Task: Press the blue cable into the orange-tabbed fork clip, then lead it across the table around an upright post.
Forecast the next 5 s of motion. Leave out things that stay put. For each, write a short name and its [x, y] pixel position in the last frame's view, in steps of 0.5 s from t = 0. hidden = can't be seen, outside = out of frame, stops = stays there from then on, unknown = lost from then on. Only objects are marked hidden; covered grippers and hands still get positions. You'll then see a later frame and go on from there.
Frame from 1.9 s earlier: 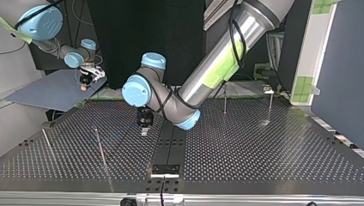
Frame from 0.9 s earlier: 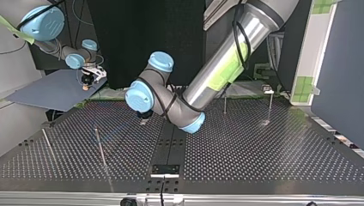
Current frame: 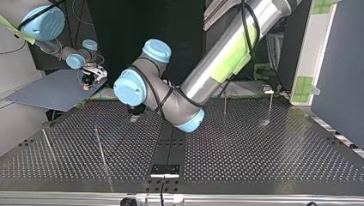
blue cable: [158, 109] [159, 106] [161, 105] [162, 105] [162, 105] [162, 105] stops
robot's left gripper: [133, 116] [119, 113] [104, 118] [109, 123] [109, 122] [118, 124] [123, 126] [122, 126] [124, 123] [132, 128] [139, 133]

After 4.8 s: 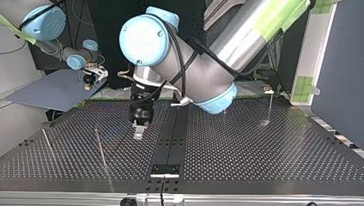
robot's left gripper: [137, 132] [141, 132] [148, 127] [157, 119] [165, 109] [172, 98] [179, 87] [193, 72] [203, 60] [213, 53] [217, 59]

